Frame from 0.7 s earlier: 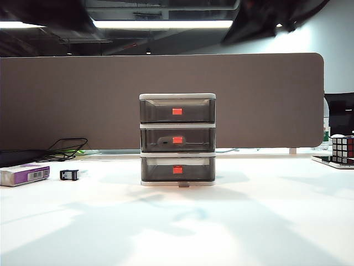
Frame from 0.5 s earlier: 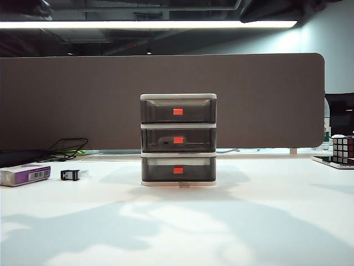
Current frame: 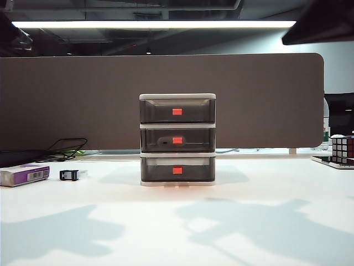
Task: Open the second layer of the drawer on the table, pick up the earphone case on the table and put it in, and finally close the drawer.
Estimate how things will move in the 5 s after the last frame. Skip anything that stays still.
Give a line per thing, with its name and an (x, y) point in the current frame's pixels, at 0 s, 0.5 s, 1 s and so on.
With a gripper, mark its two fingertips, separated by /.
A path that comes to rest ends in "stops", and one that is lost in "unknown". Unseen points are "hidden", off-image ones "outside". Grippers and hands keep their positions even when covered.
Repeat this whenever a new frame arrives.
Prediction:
left gripper: (33, 51)/(32, 43) (27, 66)/(27, 58) (23, 78)/(23, 71) outside outside outside outside outside outside outside outside
right gripper: (284, 44)/(282, 40) (310, 63)/(309, 58) (331, 78)/(330, 73) outside outside outside outside outside outside outside outside

